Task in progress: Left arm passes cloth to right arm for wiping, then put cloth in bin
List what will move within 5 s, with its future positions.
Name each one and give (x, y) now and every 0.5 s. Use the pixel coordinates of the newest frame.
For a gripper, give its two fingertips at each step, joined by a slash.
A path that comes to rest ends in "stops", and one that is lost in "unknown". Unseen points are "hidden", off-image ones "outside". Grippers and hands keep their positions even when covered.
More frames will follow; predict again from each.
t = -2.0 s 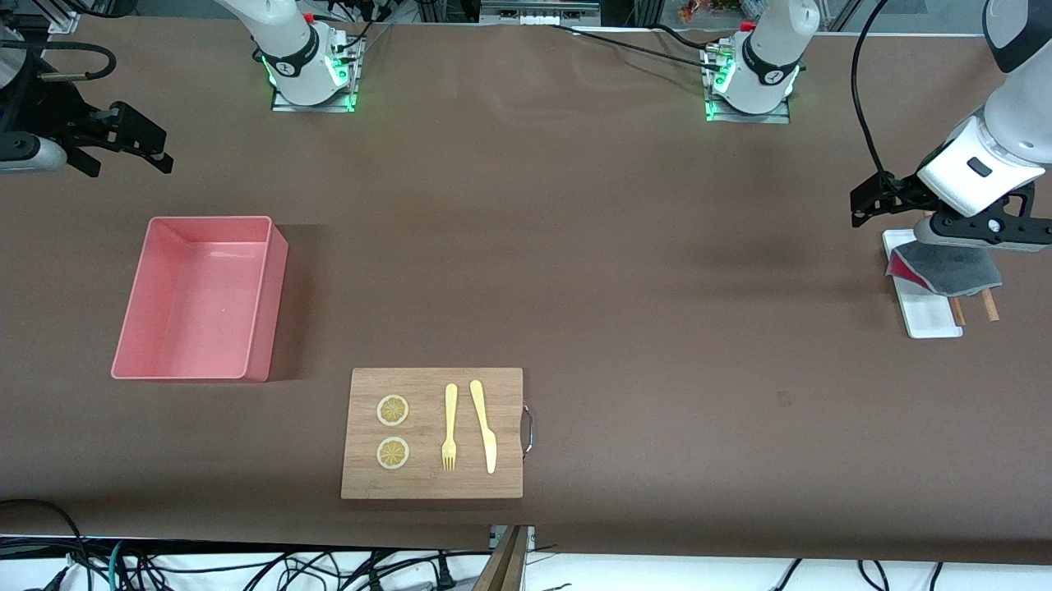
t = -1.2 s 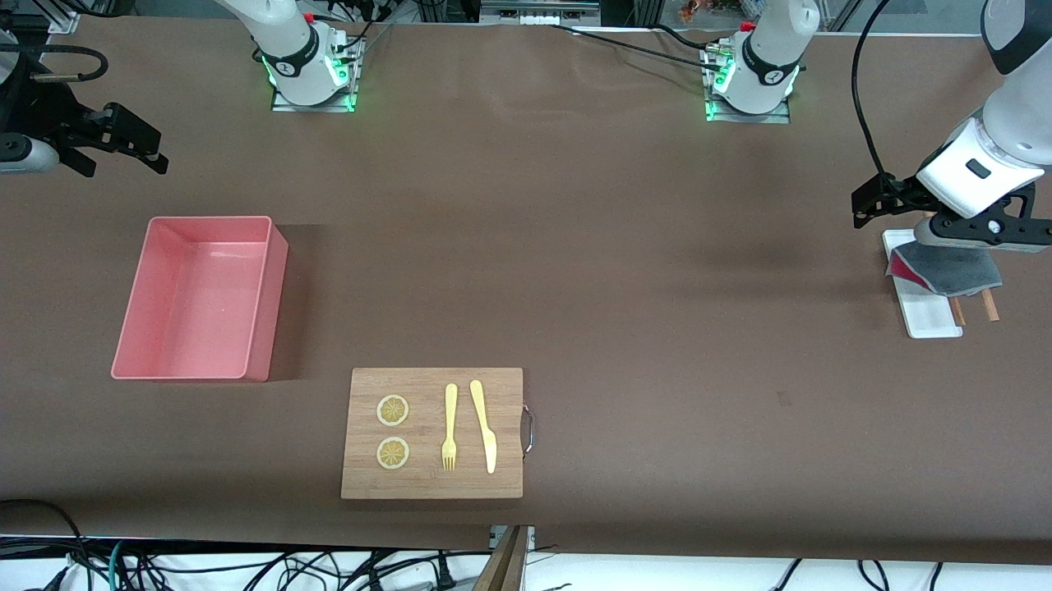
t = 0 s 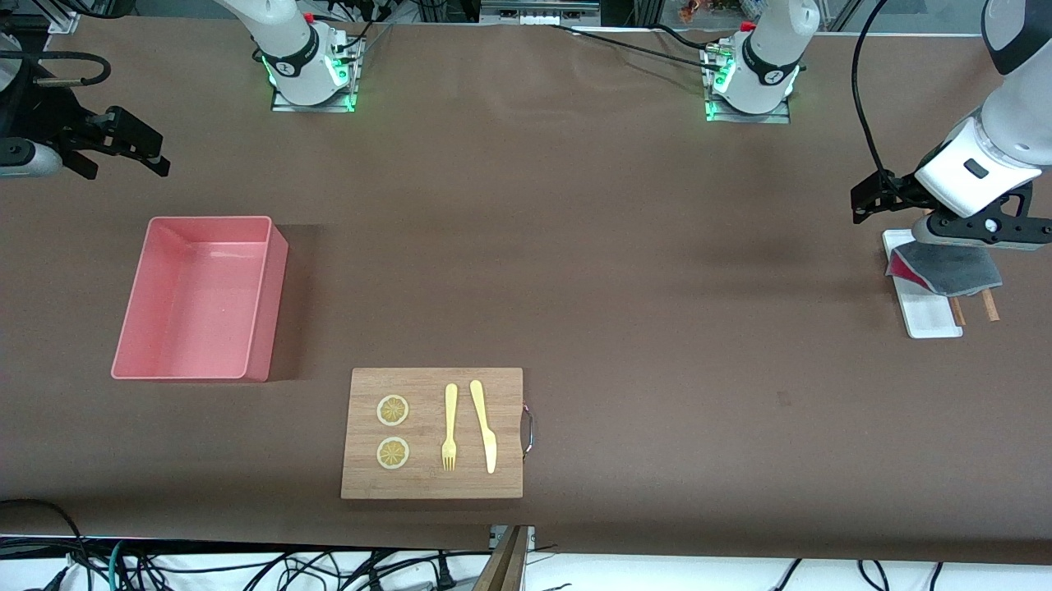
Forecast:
grey and pink cloth: (944, 268) (944, 268) (944, 268) (944, 268) (944, 268) (942, 266) (941, 264) (939, 261) (939, 261) (910, 299) (819, 277)
robot's left gripper: (857, 218)/(923, 223) (856, 218)/(923, 223) (852, 206)/(918, 212) (887, 209)/(946, 234) (938, 242)/(974, 288) (938, 266)/(952, 312) (933, 263)/(943, 306) (930, 274)/(934, 294) (931, 286)/(931, 287) (925, 272)/(925, 273) (853, 244)/(853, 245)

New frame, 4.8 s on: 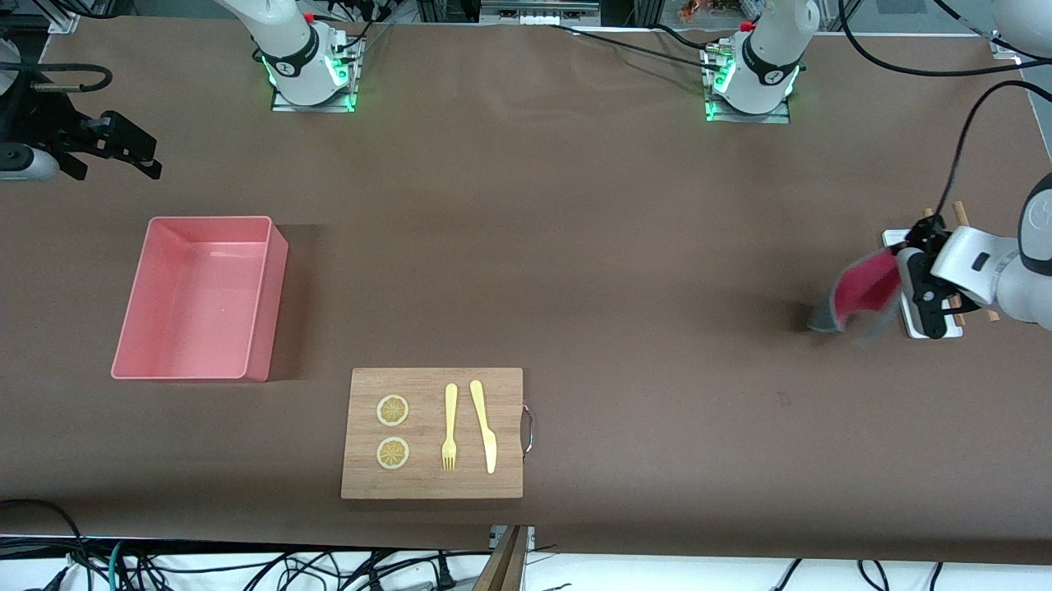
grey and pink cloth: (860, 292) (747, 258) (626, 272) (529, 249) (480, 224) (446, 205) (444, 199) (444, 200) (428, 216) (394, 239) (359, 259)
robot's left gripper: (896, 249)/(896, 250) (772, 231)/(772, 232) (638, 222)/(639, 223) (526, 206)/(527, 206) (444, 168)/(445, 169) (421, 150)/(422, 150) (417, 147)/(419, 147) (417, 146)/(418, 146) (417, 146)/(420, 147) (419, 156)/(460, 170) (536, 191)/(595, 205)
robot's right gripper: (88, 174)/(156, 173) (136, 190)/(201, 187) (238, 189)/(286, 154) (333, 220)/(351, 164) (396, 262)/(398, 208) (419, 263)/(421, 209) (439, 255)/(441, 208) (444, 235)/(444, 230) (409, 251)/(409, 250) (376, 249)/(377, 248) (334, 257)/(334, 256)

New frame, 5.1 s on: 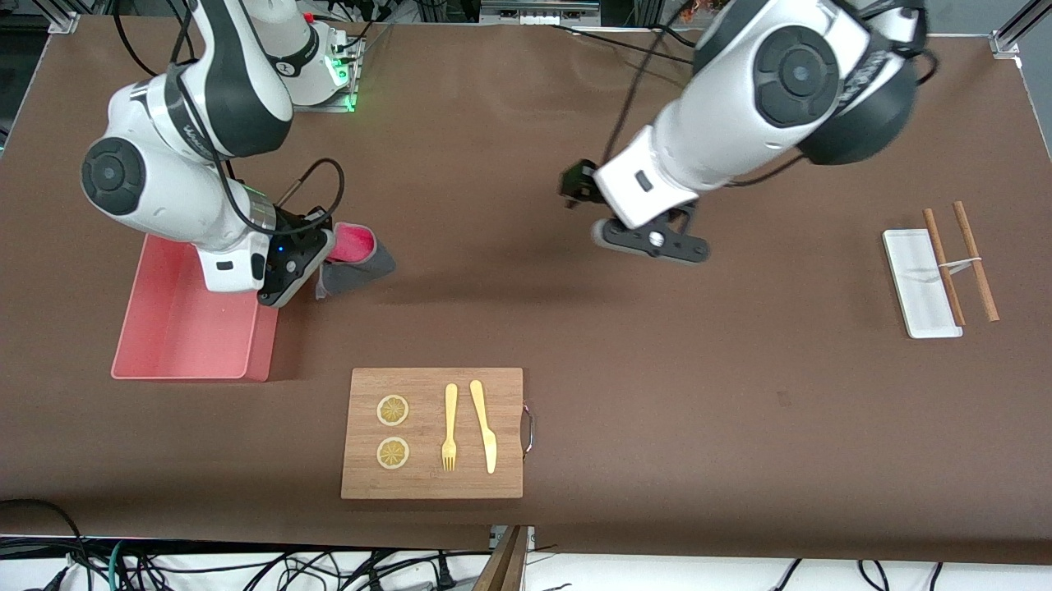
grey and pink cloth: (352, 259) (359, 283) (398, 305) (483, 295) (559, 276) (516, 283) (434, 301) (355, 308) (286, 298) (216, 273) (225, 282)
robot's left gripper: (570, 200)/(629, 215) (711, 232)/(776, 244) (818, 235)/(885, 243) (846, 221)/(911, 228) (840, 214)/(905, 221) stops
robot's right gripper: (328, 258)/(329, 257) (325, 275)/(326, 274) (371, 287)/(372, 287) (473, 269)/(474, 269) (556, 253)/(557, 253) (501, 261)/(502, 261) (403, 295)/(404, 295) (331, 303)/(332, 303) (255, 271)/(256, 271) (174, 235)/(175, 235) (182, 254)/(195, 249)

